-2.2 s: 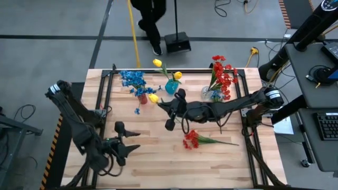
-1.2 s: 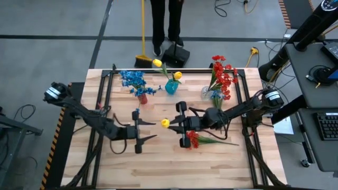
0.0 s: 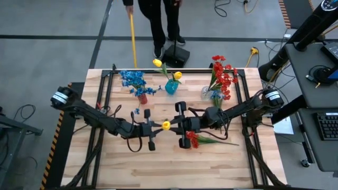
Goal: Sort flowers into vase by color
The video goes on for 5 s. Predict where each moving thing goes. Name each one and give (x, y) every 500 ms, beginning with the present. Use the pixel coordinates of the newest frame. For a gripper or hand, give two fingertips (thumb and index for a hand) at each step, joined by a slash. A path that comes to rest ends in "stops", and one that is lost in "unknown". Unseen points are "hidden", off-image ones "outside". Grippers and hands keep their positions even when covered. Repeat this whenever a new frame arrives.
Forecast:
yellow tulip: (166, 127) (165, 120) (164, 118) (164, 117) (165, 99) (166, 77) (169, 66) (170, 64) (170, 63) (170, 65) (170, 68)
yellow broom: (134, 49) (139, 46) (162, 35) (184, 38) (188, 34) (179, 36) (186, 40) (190, 38) (200, 38) (206, 40) (208, 43)
black long-handled dustpan: (176, 51) (176, 51) (177, 51) (187, 44) (194, 43) (198, 43) (199, 42) (200, 42) (207, 40) (210, 42) (211, 45)
hand on the left: (132, 15)/(130, 18) outside outside outside outside outside (177, 5)/(176, 7) outside (189, 4)/(188, 7) (188, 3)/(187, 5) (188, 8)/(186, 11)
hand on the right: (175, 4)/(178, 6) (182, 2)/(184, 4) (186, 2)/(188, 3) outside outside outside outside outside outside outside outside
robot's left gripper: (168, 127)/(168, 127) (163, 121)/(163, 121) (162, 119)/(162, 119) (162, 119)/(162, 119) (157, 116)/(159, 123) (145, 110)/(147, 119) (141, 109)/(143, 118) stops
robot's right gripper: (164, 126)/(164, 125) (161, 121)/(162, 112) (159, 120)/(160, 112) (159, 117)/(159, 117) (163, 105)/(163, 105) (165, 77)/(166, 77) (167, 64)/(168, 64) (168, 62)/(168, 62) (168, 62)/(168, 62) (167, 64)/(169, 62) (167, 66)/(171, 62)

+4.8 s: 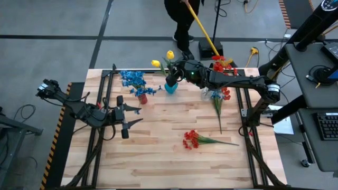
yellow tulip: (171, 66) (170, 71) (168, 72) stops
blue flower bunch with green leaves: (218, 107) (218, 107) (218, 107) (218, 107) (218, 107) (218, 107) (218, 107) (219, 108) (219, 109) (221, 117) (221, 119)
yellow broom: (209, 41) (206, 47) (197, 40) (208, 40) (205, 38) (196, 38) (199, 38) (201, 38) (204, 38) (216, 39) (226, 43)
black long-handled dustpan: (211, 45) (212, 45) (212, 45) (212, 45) (212, 45) (212, 44) (215, 46) (217, 48) (220, 51) stops
hand on the left: (187, 2)/(186, 4) (188, 16)/(187, 21) outside (206, 6)/(204, 9) outside outside outside outside outside outside (238, 9)/(241, 12)
robot's right gripper: (167, 65)/(170, 62) (167, 67)/(172, 63) (174, 66)/(179, 62) (176, 88)/(179, 81) (196, 127)/(201, 122) (215, 126)/(221, 123) (215, 119)/(221, 118) (217, 118)/(219, 118) (221, 122)/(221, 122) (225, 131)/(225, 131) (224, 135)/(228, 133)

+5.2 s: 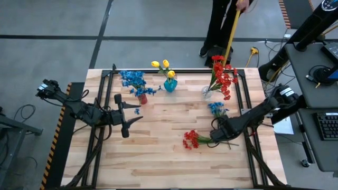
blue flower bunch with green leaves: (221, 120) (221, 120) (220, 120) (216, 120) (210, 118) (191, 118) (172, 125) (155, 132) (150, 134) (146, 132) (143, 124)
yellow broom: (230, 44) (227, 40) (230, 40) (230, 39) (228, 38) (218, 36) (206, 37) (198, 37) (212, 31) (230, 26) (256, 25)
black long-handled dustpan: (219, 51) (219, 51) (219, 51) (219, 51) (219, 51) (219, 51) (219, 51) (219, 50) (224, 43) (234, 34) (253, 20)
robot's left gripper: (141, 107)/(143, 116) (141, 107)/(143, 116) (141, 107)/(143, 116) (142, 108)/(143, 118) (141, 109)/(142, 119) (151, 119)/(151, 129) (155, 123)/(155, 133) (162, 128)/(163, 137) (161, 129)/(162, 139) (161, 128)/(161, 136) (159, 125)/(160, 128)
robot's right gripper: (222, 134)/(228, 132) (217, 125)/(222, 123) (217, 126)/(221, 125) (220, 125)/(220, 125) (212, 125)/(213, 125) (193, 125)/(193, 125) (174, 129)/(174, 128) (158, 134)/(158, 134) (153, 136)/(153, 136) (153, 137)/(152, 133) (152, 134)/(151, 128)

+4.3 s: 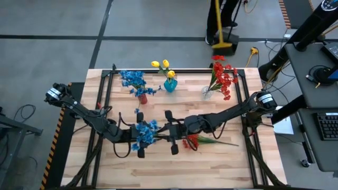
blue flower bunch with green leaves: (147, 135) (144, 127) (142, 120) (117, 100) (108, 89) (112, 86) (121, 86) (124, 87) (124, 87) stops
yellow broom: (220, 27) (245, 25) (271, 24) (299, 18) (317, 21) (323, 30) (306, 56) (302, 60) (306, 66) hidden hidden
black long-handled dustpan: (226, 39) (245, 26) (264, 12) (289, 6) hidden hidden hidden hidden hidden hidden hidden
robot's left gripper: (161, 129)/(162, 138) (160, 128)/(161, 132) (154, 118)/(155, 120) (133, 96)/(134, 97) (119, 83)/(120, 84) (123, 84)/(124, 85) (131, 85)/(132, 86) (133, 84)/(134, 85) stops
robot's right gripper: (153, 136)/(152, 135) (153, 136)/(152, 131) (151, 124)/(151, 117) (155, 104)/(156, 95) (157, 99)/(158, 90) (158, 97)/(159, 89) (159, 102)/(159, 94) (159, 108)/(159, 101) stops

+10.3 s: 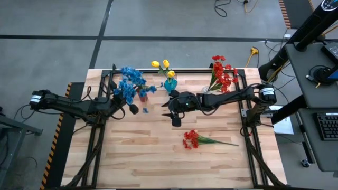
robot's right gripper: (161, 114)/(161, 107) (159, 107)/(160, 100) (158, 113)/(160, 106) (150, 115)/(153, 109) (144, 110)/(148, 104) (144, 107)/(148, 101) (143, 106)/(149, 98) (142, 102)/(148, 95) (140, 99)/(147, 92) stops

